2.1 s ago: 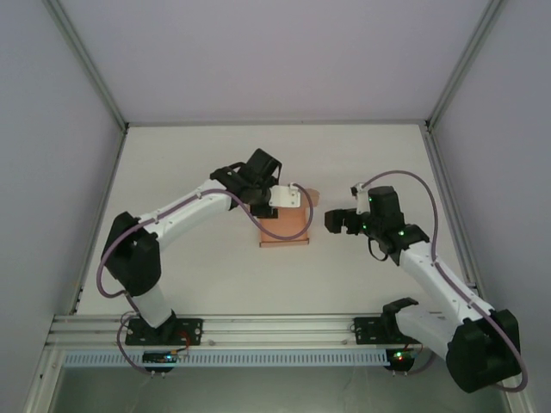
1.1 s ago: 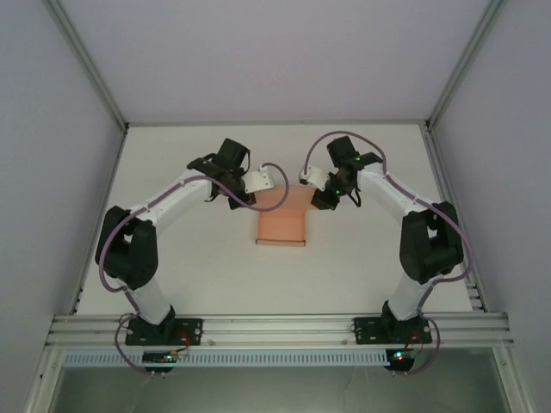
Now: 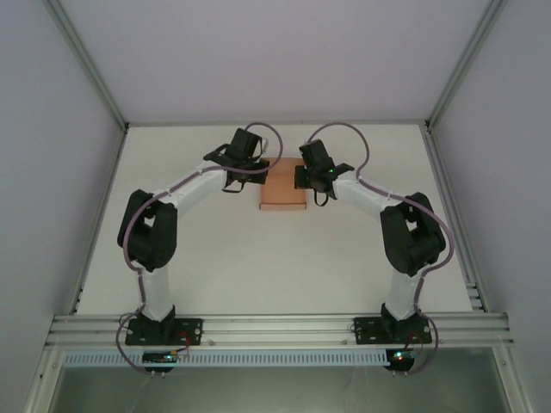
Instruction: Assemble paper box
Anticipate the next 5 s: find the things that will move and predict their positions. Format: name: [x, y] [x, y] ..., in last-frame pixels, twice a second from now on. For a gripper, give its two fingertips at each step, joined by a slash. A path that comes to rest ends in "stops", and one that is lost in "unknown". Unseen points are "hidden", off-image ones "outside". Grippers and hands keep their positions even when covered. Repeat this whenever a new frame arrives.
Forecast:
salmon-pink paper box: [283, 184] [281, 188] [280, 193] [278, 196] [274, 204] [274, 202] [274, 204] [271, 203] [273, 202] [305, 192] [318, 193]
robot's left gripper: [265, 170]/[266, 170] [266, 176]/[266, 176] [261, 188]/[275, 191] [230, 174]/[258, 172] [249, 191]/[266, 186] [252, 199]/[264, 194] [252, 197]/[256, 195] [251, 197]/[253, 195] [250, 195]/[265, 191] [290, 185]/[303, 218] [298, 184]/[308, 214]
robot's right gripper: [300, 174]/[300, 174] [300, 178]/[300, 178] [300, 189]/[300, 189] [298, 191]/[299, 191] [293, 203]/[296, 202] [292, 216]/[313, 209] [301, 205]/[327, 204] [278, 185]/[294, 193] [278, 186]/[283, 191] [315, 178]/[323, 185] [331, 181]/[337, 191]

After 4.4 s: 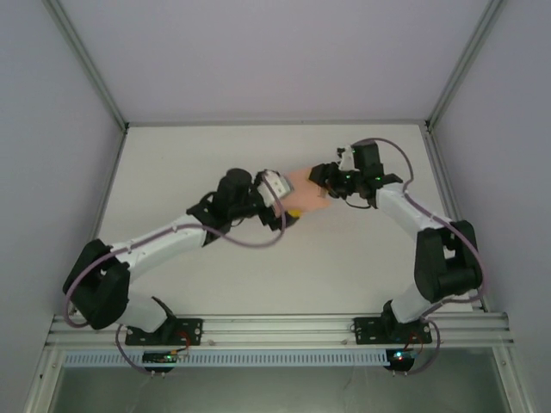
salmon-pink paper box: [302, 192] [315, 192] [322, 191] [312, 191] [295, 209] [286, 225] stops
robot's left gripper: [283, 180]/[299, 209] [298, 188]/[306, 219] [303, 186]/[307, 201] [295, 190]/[297, 203] [271, 216]/[271, 228] [269, 220]/[270, 231] [271, 219]/[272, 230] [271, 217]/[272, 229] [269, 204]/[276, 231] [243, 196]/[255, 207] [252, 202]/[263, 211]
robot's right gripper: [306, 176]/[313, 182] [331, 179]/[338, 189] [331, 179]/[337, 192] [342, 171]/[363, 188] [337, 185]/[365, 181] [313, 210]/[327, 203] [310, 208]/[310, 208] [308, 206]/[308, 206] stops

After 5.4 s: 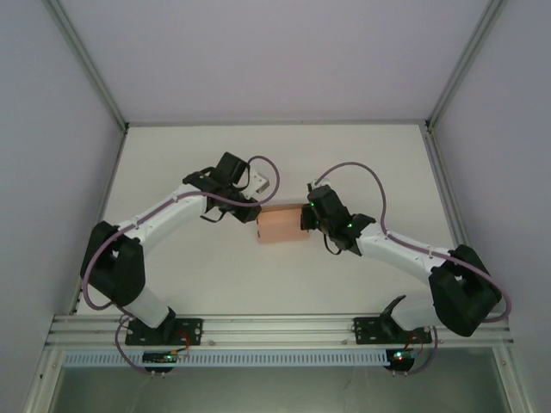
salmon-pink paper box: [283, 224] [283, 225] [283, 226] [285, 227] [287, 228] [289, 229] [290, 231] [292, 234] [294, 237] stops
robot's left gripper: [255, 208]/[259, 211] [257, 211]/[259, 211] [259, 215]/[260, 214] [261, 219]/[261, 219] [263, 218]/[264, 218] [265, 218]/[265, 218] [268, 218]/[268, 218] [265, 222]/[271, 223] [259, 219]/[282, 229] [261, 232]/[278, 235] [274, 231]/[274, 231]
robot's right gripper: [305, 208]/[305, 208] [305, 211]/[305, 211] [305, 214]/[305, 214] [307, 213]/[307, 213] [308, 214]/[308, 214] [309, 215]/[312, 215] [308, 208]/[329, 205] [307, 210]/[325, 210] [309, 220]/[325, 221] [313, 228]/[328, 230] [320, 229]/[321, 230]

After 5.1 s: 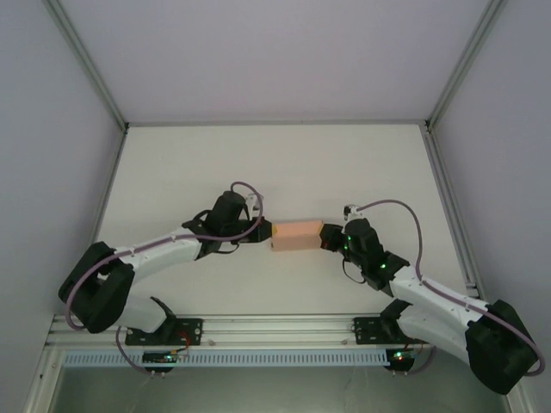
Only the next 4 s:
robot's left gripper: [274, 230]/[274, 230] [259, 214]/[279, 217] [210, 186]/[240, 186] [181, 205]/[211, 199] [176, 209]/[207, 202] [175, 208]/[206, 201] [145, 198]/[176, 188] [153, 206]/[182, 202] [156, 196]/[185, 195]
robot's right gripper: [321, 228]/[321, 228] [312, 226]/[333, 226] [295, 229]/[311, 203] [299, 242]/[301, 217] [292, 229]/[292, 209] [300, 265]/[300, 234] [339, 203]/[368, 190] [360, 206]/[387, 205] [359, 195]/[387, 194]

